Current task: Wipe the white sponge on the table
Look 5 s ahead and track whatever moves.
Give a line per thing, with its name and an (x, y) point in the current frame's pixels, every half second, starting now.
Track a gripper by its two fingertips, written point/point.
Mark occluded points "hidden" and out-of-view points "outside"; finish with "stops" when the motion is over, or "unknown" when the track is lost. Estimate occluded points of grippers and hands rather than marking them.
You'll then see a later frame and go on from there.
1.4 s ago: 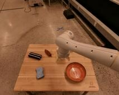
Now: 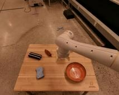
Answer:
light blue sponge: (40, 73) (40, 73) (40, 73) (40, 73) (40, 73) (40, 73) (41, 72) (45, 70) (47, 70) (45, 70) (44, 70)
robot's right gripper: (67, 60)/(56, 62) (65, 61)/(54, 63) (57, 63)/(46, 67) (52, 65)/(42, 69) (48, 67)/(38, 72) (45, 70)/(35, 75) (45, 71)/(35, 76) (44, 72)/(41, 73) (45, 72)/(44, 73) (43, 73)/(41, 73) (46, 71)/(40, 74)

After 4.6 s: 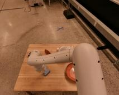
light blue sponge: (45, 70) (43, 70) (42, 71) (42, 71) (42, 72) (43, 72) (42, 71) (42, 69) (45, 69) stops
robot's right gripper: (43, 72)/(42, 73) (46, 70)/(38, 74) (46, 68)/(34, 75) (46, 69)/(35, 76) (48, 70)/(37, 77) (48, 71)/(39, 77) (44, 72)/(40, 75) (43, 71)/(40, 73) (47, 71)/(43, 73) (44, 70)/(42, 71) (43, 70)/(42, 71)

